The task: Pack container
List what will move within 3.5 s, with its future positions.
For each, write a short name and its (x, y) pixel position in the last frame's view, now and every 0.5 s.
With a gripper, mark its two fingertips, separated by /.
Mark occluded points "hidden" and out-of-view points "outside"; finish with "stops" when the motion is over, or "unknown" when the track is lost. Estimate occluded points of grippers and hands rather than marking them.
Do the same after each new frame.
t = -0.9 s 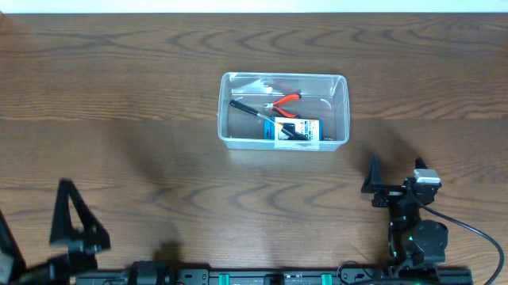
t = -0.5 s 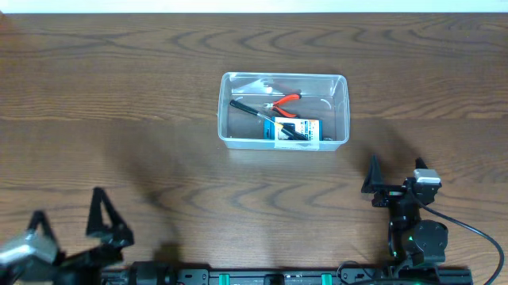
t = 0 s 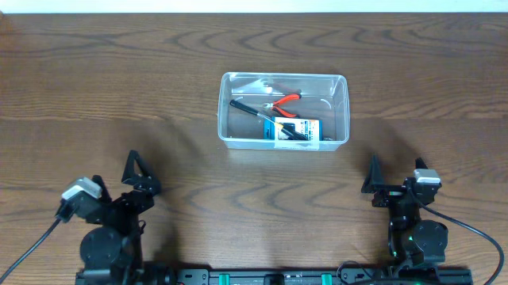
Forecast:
robot's left gripper: (101, 172)/(134, 152) (114, 177)/(142, 157) (122, 181)/(149, 161) (123, 181)/(152, 162) (114, 180)/(152, 164) stops

